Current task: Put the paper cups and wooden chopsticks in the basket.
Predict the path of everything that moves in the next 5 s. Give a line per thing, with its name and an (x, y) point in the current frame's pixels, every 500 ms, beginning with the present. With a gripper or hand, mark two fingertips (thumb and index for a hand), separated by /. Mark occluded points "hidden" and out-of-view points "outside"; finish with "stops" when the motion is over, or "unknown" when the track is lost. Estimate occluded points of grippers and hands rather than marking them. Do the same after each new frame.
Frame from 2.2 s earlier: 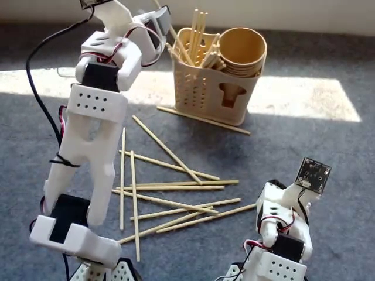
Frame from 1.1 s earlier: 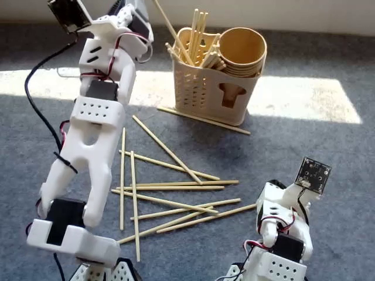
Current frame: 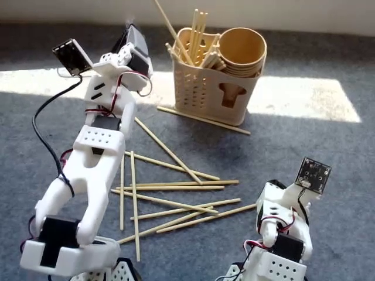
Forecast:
left gripper: (128, 25)/(132, 24) (136, 19)/(140, 19) (144, 20)/(147, 20) (141, 4)/(145, 4) (144, 3)/(147, 3) (146, 2)/(149, 2) (126, 33)/(130, 32) (105, 63)/(111, 62) (109, 114)/(118, 114) (112, 159)/(126, 159) (114, 169)/(123, 169)
human hand: outside outside (62, 279)/(41, 271) (57, 275)/(15, 251) (67, 274)/(27, 246) (77, 273)/(40, 242) outside outside outside outside outside

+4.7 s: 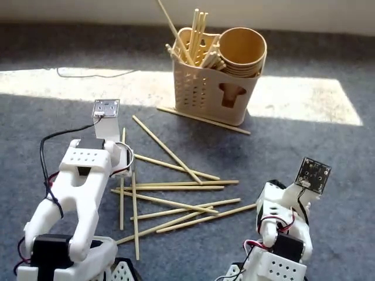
wooden chopstick: (122, 179) (116, 179) (112, 162) (111, 104) (122, 47) (159, 7) (165, 11) (168, 27) (168, 35) (172, 47) (186, 71)
wooden chopstick: (135, 204) (146, 204) (140, 204) stops
left gripper: (112, 167)/(129, 167) (114, 170)/(118, 170) (110, 153)/(114, 153) (108, 100)/(112, 99) (115, 39)/(120, 36) (150, 0)/(155, 0) (154, 0)/(159, 0) (151, 6)/(162, 4) (149, 14)/(166, 11) (145, 28)/(166, 23) (132, 66)/(149, 63)

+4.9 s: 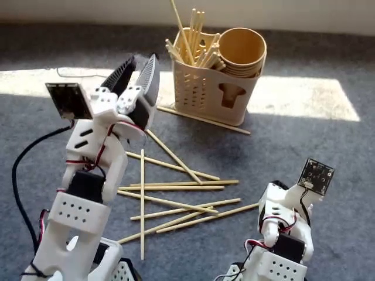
left gripper: (134, 56)/(155, 53) (124, 104)/(128, 104) (126, 112)/(130, 113) (113, 111)/(118, 112) (82, 117)/(86, 118) (64, 144)/(68, 143) (66, 162)/(70, 161) (71, 174)/(76, 173) stops
right gripper: (274, 182)/(278, 181) (272, 186)/(276, 185) (272, 186)/(276, 185) (271, 187)/(275, 186) (263, 179)/(267, 178) (243, 165)/(248, 164) (211, 162)/(219, 157) (183, 157)/(196, 149) (157, 150)/(171, 140) (160, 148)/(168, 143) (164, 149)/(169, 146)

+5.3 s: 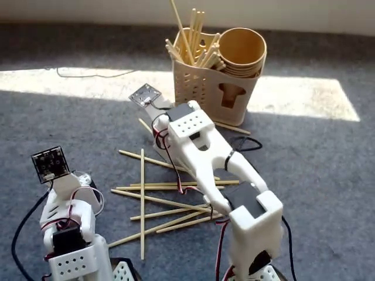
wooden chopstick: (172, 153) (176, 154) (176, 145) (180, 130) (191, 118) (201, 91) (204, 58) (202, 30) (203, 25) (210, 17) (213, 28)
left gripper: (71, 174)/(76, 173) (81, 203)/(85, 201) stops
right gripper: (166, 151)/(171, 148) (172, 151)/(176, 148) (173, 144)/(177, 141) (176, 129)/(183, 128) (187, 118)/(195, 117) (194, 95)/(204, 96) (196, 60)/(207, 61) (196, 24)/(206, 25) (198, 18)/(207, 19) (206, 9)/(214, 11) (209, 24)/(217, 25)

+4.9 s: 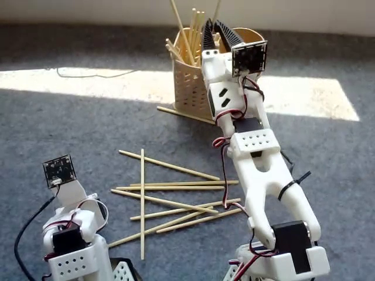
wooden chopstick: (213, 26) (208, 46) (201, 66) stops
wooden chopstick: (169, 165) (169, 165) (169, 165) (169, 165) (169, 165) (169, 165) (174, 165) (185, 165) (191, 160) (193, 144) (184, 90)
right gripper: (210, 19)/(217, 21) (209, 33)/(222, 30) (209, 48)/(232, 39) (200, 85)/(223, 74) (178, 123)/(197, 112) (157, 161)/(170, 149) (158, 166)/(167, 157) (173, 160)/(177, 156) (180, 155)/(184, 151) (185, 137)/(190, 134) (177, 83)/(185, 83)

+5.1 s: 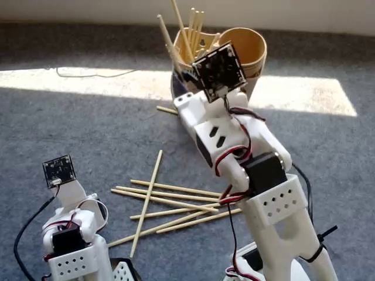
wooden chopstick: (183, 31) (183, 31) (183, 31) (181, 33) (183, 39) (188, 49) (192, 57) stops
wooden chopstick: (182, 78) (190, 46) (199, 13) (198, 32) (197, 50) (197, 60) (198, 67) stops
right gripper: (175, 71)/(184, 71) (185, 39)/(194, 39) (195, 7)/(203, 8) (195, 26)/(202, 26) (193, 46)/(202, 43) (191, 57)/(205, 52) (186, 76)/(203, 69) (163, 128)/(179, 120) (162, 141)/(174, 136) (160, 154)/(169, 153) (159, 162)/(166, 163)

